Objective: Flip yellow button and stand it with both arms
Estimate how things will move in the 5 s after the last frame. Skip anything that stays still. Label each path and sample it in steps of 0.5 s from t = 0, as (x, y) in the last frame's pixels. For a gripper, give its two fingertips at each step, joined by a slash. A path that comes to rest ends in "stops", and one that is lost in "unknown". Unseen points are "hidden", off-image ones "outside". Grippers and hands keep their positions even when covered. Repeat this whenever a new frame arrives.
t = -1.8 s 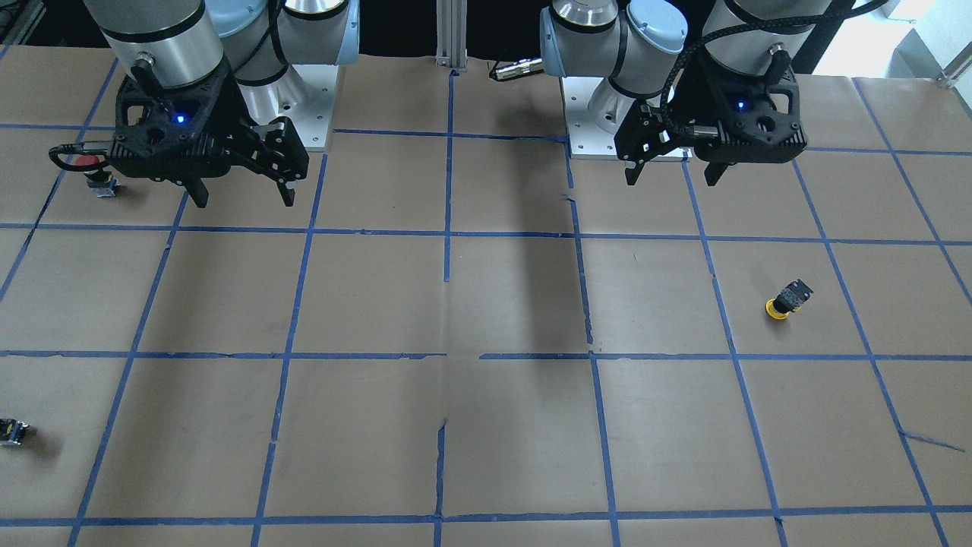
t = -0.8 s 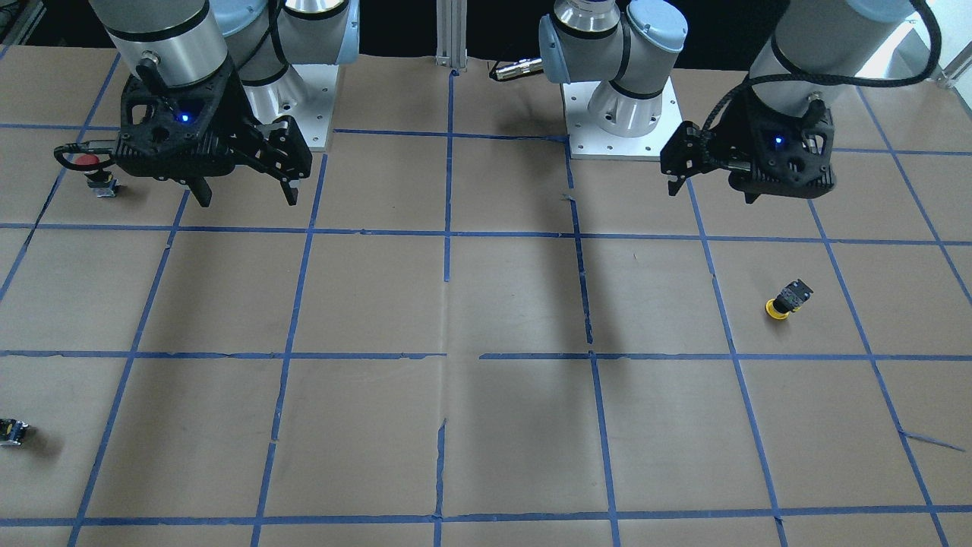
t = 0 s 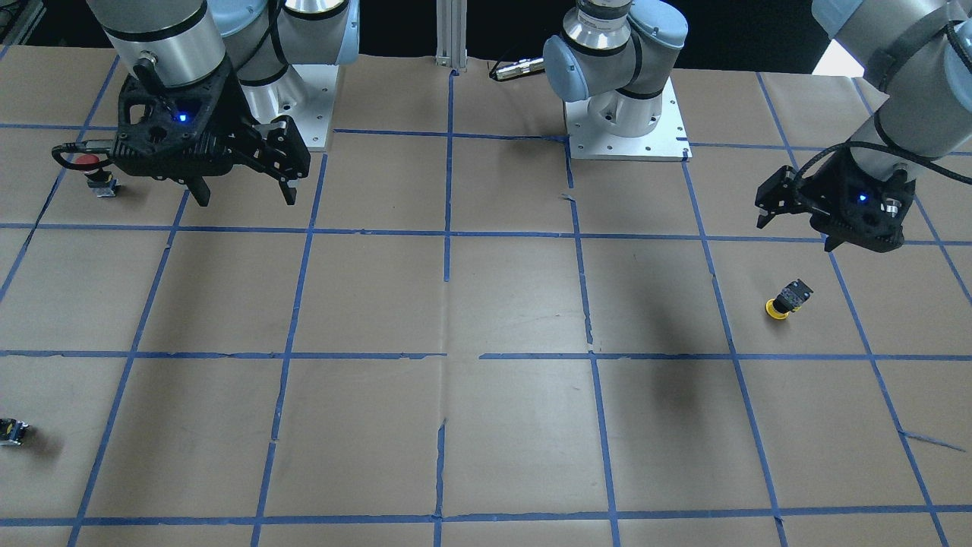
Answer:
yellow push button: (788, 299) (788, 299) (788, 299) (788, 299) (785, 293) (781, 287) (750, 275) (670, 247) (568, 198) (467, 150) (385, 108)
robot's left gripper: (821, 245)/(759, 224) (848, 285)/(793, 255) (835, 307)/(791, 270) (816, 312)/(777, 277) (809, 308)/(781, 283) (802, 306)/(784, 289) (774, 275)/(757, 256) (656, 244)/(643, 224) (517, 186)/(510, 159) (430, 137)/(430, 104) (397, 118)/(400, 84)
robot's right gripper: (289, 200)/(210, 201) (289, 200)/(210, 201) (289, 200)/(210, 201) (289, 200)/(210, 201) (289, 200)/(210, 201) (289, 200)/(209, 201) (282, 198)/(201, 199) (226, 176)/(138, 173) (225, 160)/(168, 171) (267, 107)/(259, 142) (304, 81)/(314, 121)

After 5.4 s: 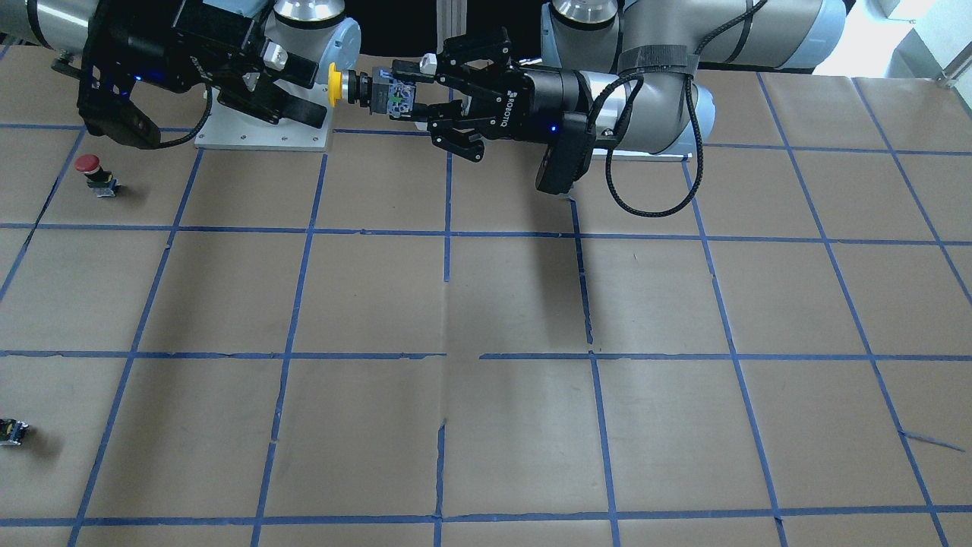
yellow push button: (372, 91) (368, 88) (366, 85) (366, 79) (362, 81) (347, 94) (309, 128) (271, 163) (215, 182) (155, 198) (114, 220)
robot's left gripper: (388, 106)/(391, 71) (383, 100)/(386, 65) (381, 100)/(384, 64) (381, 106)/(385, 65) (395, 126)/(402, 44) (462, 168)/(455, 100) (543, 213)/(512, 161) (617, 248)/(568, 215) (666, 227)/(601, 210) (675, 203)/(603, 190) (675, 202)/(602, 189)
robot's right gripper: (318, 79)/(326, 118) (336, 72)/(341, 110) (346, 79)/(348, 102) (348, 80)/(349, 99) (344, 83)/(345, 103) (322, 107)/(320, 126) (290, 137)/(275, 154) (279, 164)/(256, 180) (251, 179)/(231, 197) (174, 188)/(158, 208) (119, 204)/(111, 225)

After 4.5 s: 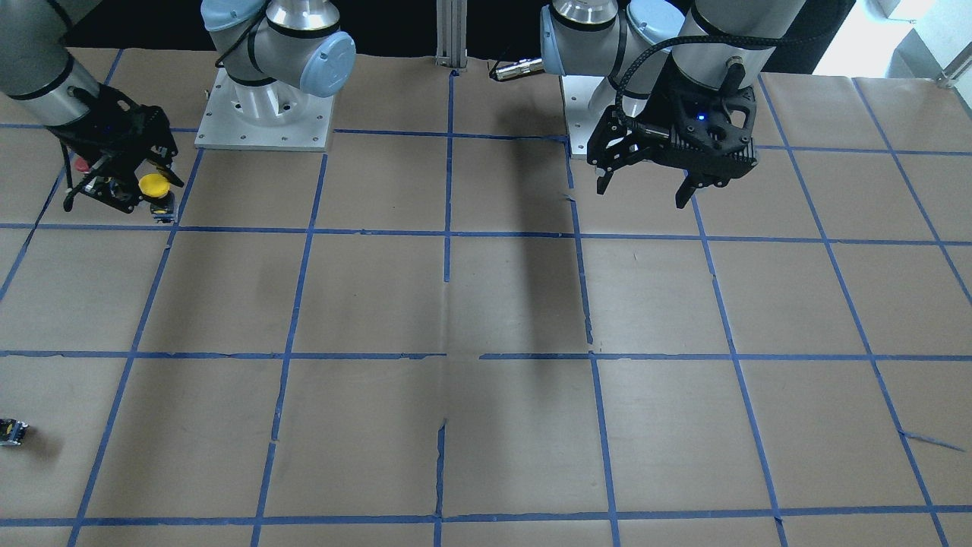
yellow push button: (158, 196) (117, 218) (76, 241) (53, 259) (50, 271) (54, 273) stops
robot's right gripper: (180, 187)/(164, 207) (120, 203)/(112, 224) (87, 211)/(92, 230) (36, 235)/(48, 252) (38, 247)/(53, 261) (47, 254)/(65, 270) (17, 239)/(48, 274) outside (37, 183)/(35, 247) (171, 182)/(142, 253) (289, 169)/(238, 234)

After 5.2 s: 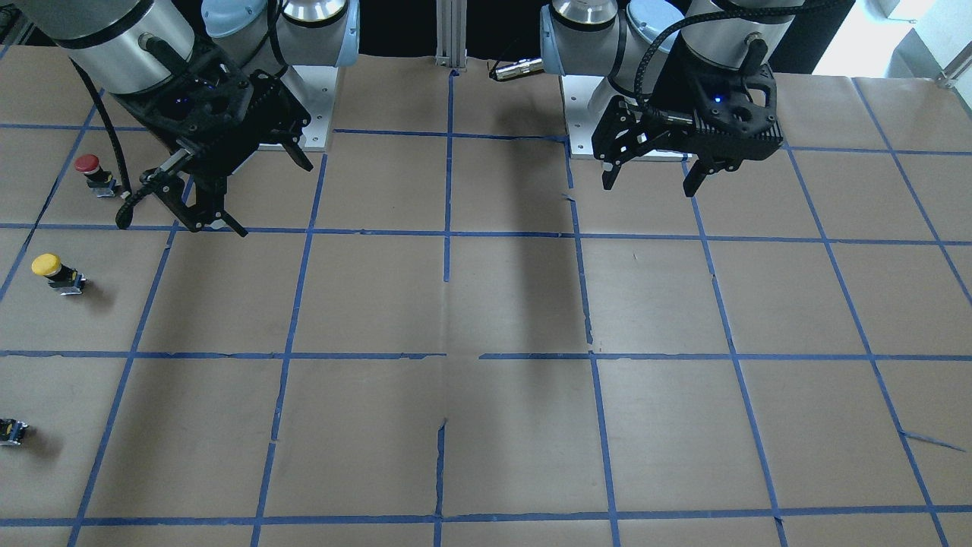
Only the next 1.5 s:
robot's right gripper: (304, 169)/(245, 229) (324, 170)/(250, 212) (328, 183)/(246, 211) (312, 200)/(223, 216)

